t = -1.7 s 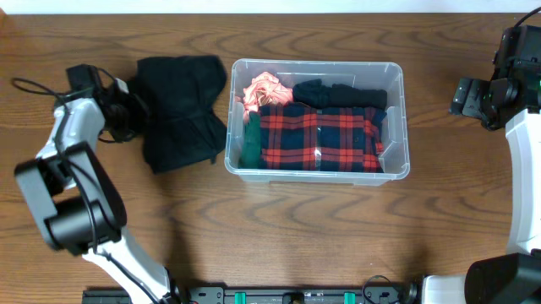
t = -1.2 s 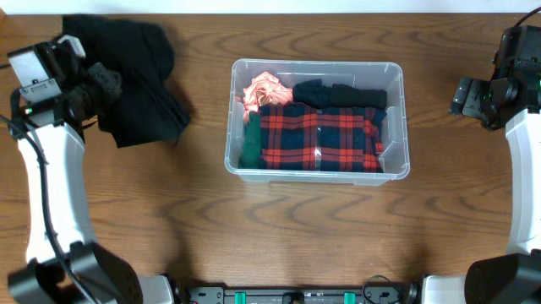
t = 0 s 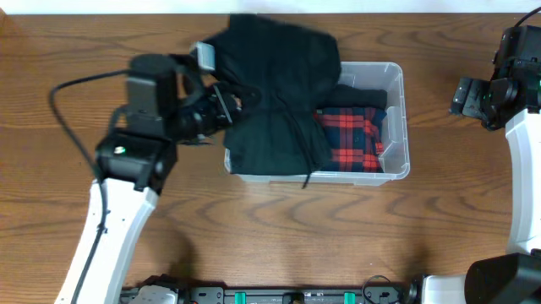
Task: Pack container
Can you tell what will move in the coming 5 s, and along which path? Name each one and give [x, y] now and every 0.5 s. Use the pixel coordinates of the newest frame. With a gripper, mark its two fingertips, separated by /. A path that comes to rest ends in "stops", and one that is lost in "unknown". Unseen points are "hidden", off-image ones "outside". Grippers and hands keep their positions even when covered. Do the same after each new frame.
black garment: [277, 97] [286, 102] [296, 107] [299, 109] [297, 110] [297, 111] [296, 111] stops
robot's left gripper: [254, 97]/[256, 96] [267, 95]/[269, 94] [278, 104]/[280, 103] [261, 112]/[289, 105] [238, 71]/[274, 66] [263, 54]/[306, 59] [279, 81]/[294, 85] [278, 94]/[293, 98] [283, 97]/[287, 98] [283, 99]/[286, 100] [284, 65]/[287, 66]

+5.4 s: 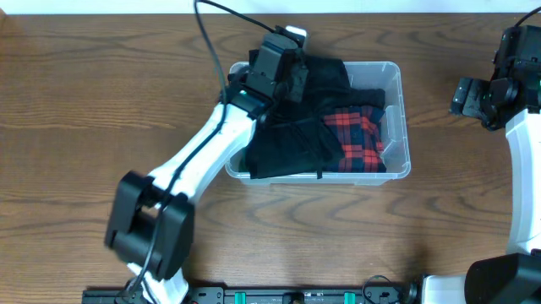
robot's left gripper: [291, 68]/[295, 69] [295, 85]/[299, 85] [291, 78]/[297, 79] [279, 99]/[280, 99] [278, 143]/[279, 143] [279, 151]/[280, 151] [284, 152]/[284, 153] [285, 133]/[286, 133] [304, 138]/[305, 138] [317, 153]/[318, 154] [317, 149]/[318, 150]

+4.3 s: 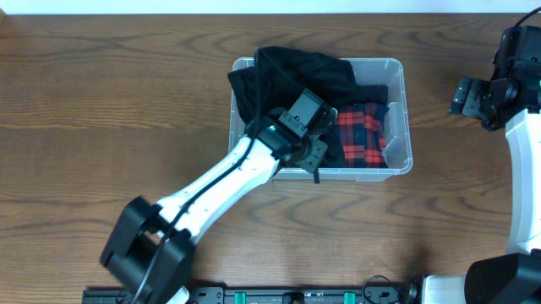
robot's left gripper: [309, 149]/[310, 150] [319, 153]/[320, 154] [326, 126]/[326, 127] [311, 147]/[312, 147] [307, 156]/[308, 156] [312, 158]/[313, 158] [322, 156]/[323, 156] [331, 144]/[332, 145] [310, 144]/[311, 145] [281, 141]/[307, 154] [300, 143]/[325, 156]

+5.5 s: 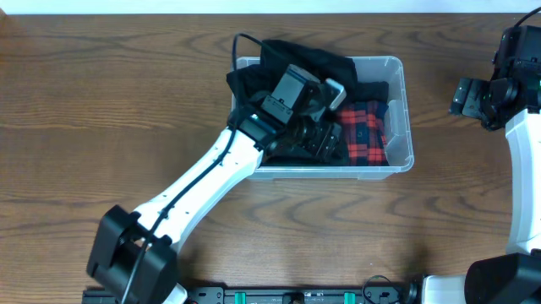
robot's left gripper: [317, 120]/[342, 135] [266, 80]/[269, 81] [260, 99]/[263, 100] [262, 100]/[263, 101] [282, 59]/[283, 59] [290, 81]/[291, 82] [291, 80]/[292, 81] [322, 64]/[323, 65] [334, 91]/[335, 91] [339, 76]/[340, 76] [300, 44]/[303, 45]

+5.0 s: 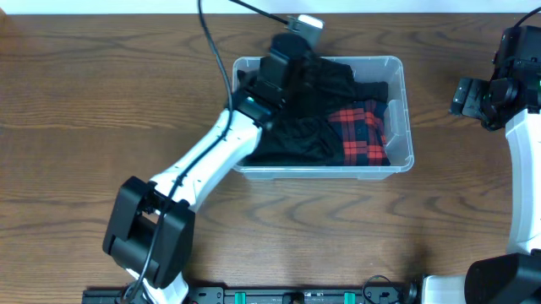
robot's left gripper: [300, 44]/[303, 45] [282, 63]/[285, 64] [281, 77]/[284, 78] [282, 72]/[285, 73] [303, 53]/[308, 55] [327, 61]/[332, 64] [324, 79]/[328, 82] [324, 79]/[328, 82] [308, 82]/[313, 84] [304, 139]/[308, 142] [306, 143]/[310, 145]

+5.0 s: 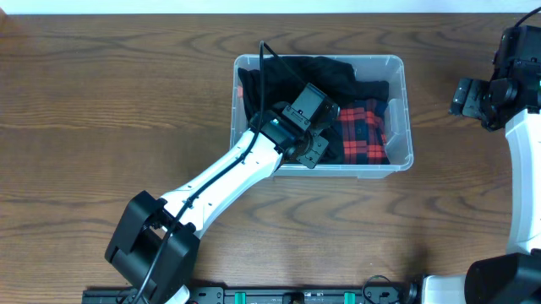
robot's left gripper: [306, 143]/[310, 145] [281, 104]/[287, 106] [139, 77]/[184, 75] [98, 85]/[147, 73] stops
robot's right gripper: [465, 101]/[517, 115] [465, 101]/[517, 115] [465, 101]/[517, 115] [465, 101]/[517, 115] [465, 101]/[517, 115] [465, 101]/[517, 115] [404, 96]/[458, 96] [403, 112]/[468, 106] [418, 160]/[478, 155] [405, 153]/[454, 155] [404, 159]/[449, 162]

